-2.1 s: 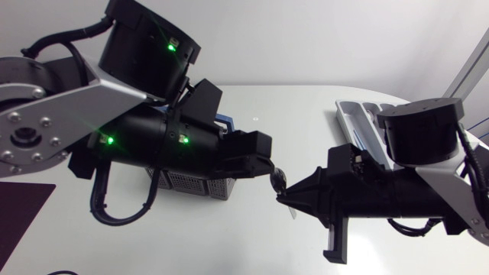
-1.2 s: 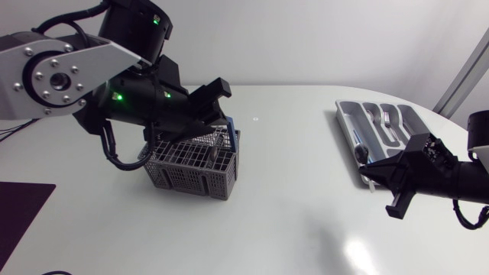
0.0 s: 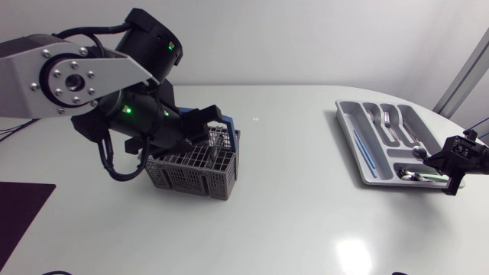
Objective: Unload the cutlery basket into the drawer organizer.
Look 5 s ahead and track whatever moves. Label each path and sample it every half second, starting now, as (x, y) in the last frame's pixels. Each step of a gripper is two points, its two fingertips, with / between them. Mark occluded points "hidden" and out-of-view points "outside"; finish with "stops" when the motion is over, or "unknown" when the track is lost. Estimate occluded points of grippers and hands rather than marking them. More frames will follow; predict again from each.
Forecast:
small metal spoon: (429, 161) (427, 167) (424, 174) stops
robot's left gripper: (191, 154)/(208, 148) (189, 154)/(206, 149) (185, 154)/(203, 150) (185, 154)/(202, 150) (186, 158)/(202, 157) (191, 160)/(206, 160) (191, 161)/(206, 162) (192, 158)/(205, 160) (189, 162)/(201, 165) (186, 160)/(196, 164) (185, 158)/(195, 162)
robot's right gripper: (422, 165)/(423, 164) (421, 176)/(426, 165) (409, 167)/(419, 147) (353, 159)/(366, 138) (298, 157)/(315, 141) (270, 159)/(289, 148) (260, 160)/(280, 151) (246, 167)/(267, 156) (222, 165)/(248, 154) (212, 161)/(242, 150) (194, 140)/(228, 136)

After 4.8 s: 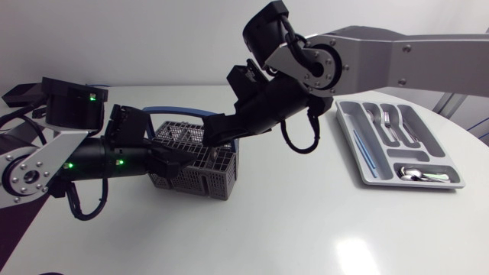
robot's left gripper: (188, 160)/(198, 164) (183, 161)/(192, 165) (185, 174)/(193, 180) (186, 183)/(193, 189) (186, 181)/(194, 187) (187, 182)/(194, 188) (187, 180)/(194, 187) (183, 176)/(189, 182) stops
robot's right gripper: (201, 146)/(233, 138) (197, 138)/(231, 136) (198, 141)/(235, 142) (200, 153)/(235, 154) (198, 154)/(232, 155) (203, 155)/(227, 156) (206, 154)/(224, 155) (204, 152)/(218, 152) (207, 151)/(217, 151) (209, 152)/(216, 152) (211, 157)/(214, 157)

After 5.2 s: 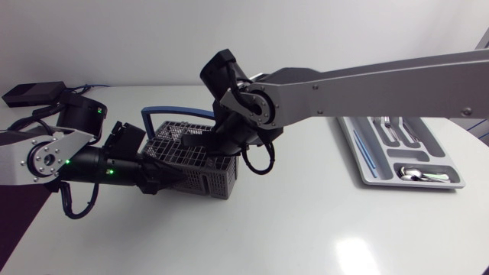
small metal spoon: (213, 164) (212, 164) (210, 163) (211, 152) (213, 142) (239, 133) (304, 139) (382, 150) (416, 159) (420, 167) (424, 173)
robot's left gripper: (181, 178)/(188, 184) (181, 179)/(188, 185) (181, 178)/(187, 184) (179, 178)/(186, 184) (175, 177)/(183, 182) (172, 178)/(181, 182) (171, 176)/(181, 180) (169, 175)/(180, 180) (167, 175)/(178, 179) (165, 174)/(176, 177) (163, 173)/(174, 177)
robot's right gripper: (210, 157)/(211, 157) (211, 157)/(211, 157) (210, 154)/(210, 154) (207, 142)/(207, 142) (208, 126)/(208, 126) (231, 119)/(231, 119) (303, 126)/(303, 126) (381, 145)/(381, 145) (427, 150)/(427, 150) (429, 161)/(429, 161) (424, 164)/(435, 161)

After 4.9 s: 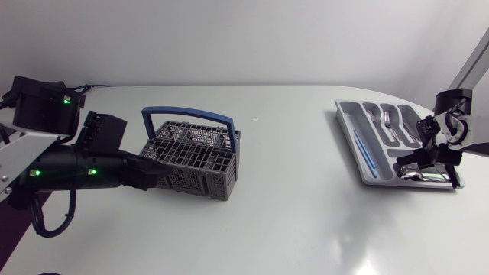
gray cutlery basket with blue handle: (192, 157) (192, 157) (192, 157) (194, 157) (197, 156) (207, 155) (220, 151) (222, 147) stops
robot's left gripper: (163, 173)/(174, 177) (155, 172)/(167, 175) (134, 162)/(146, 164) (124, 161)/(135, 161) (133, 156)/(143, 156) (158, 158)/(167, 159) (171, 155)/(181, 156) (167, 152)/(177, 152) (140, 145)/(151, 144) (115, 140)/(127, 139) (99, 141)/(112, 141)
robot's right gripper: (426, 163)/(434, 162) (413, 155)/(442, 148) (365, 147)/(397, 135) (305, 148)/(335, 137) (275, 155)/(293, 147) (268, 159)/(284, 152) (270, 155)/(286, 150) (271, 150)/(288, 145) (296, 137)/(319, 132) (339, 129)/(367, 125) (380, 131)/(411, 128)

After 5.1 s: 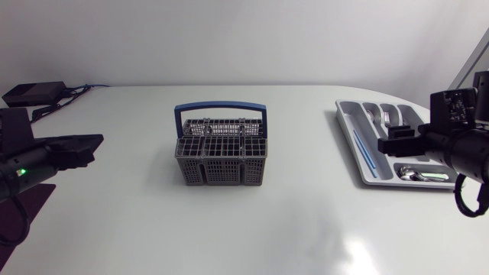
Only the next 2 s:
robot's left gripper: (95, 143)/(109, 142) (80, 154)/(95, 154) (77, 168)/(94, 169) (77, 173)/(93, 173) unknown
robot's right gripper: (386, 133)/(418, 130) (404, 143)/(439, 141) (405, 155)/(446, 153) (390, 166)/(436, 165) unknown

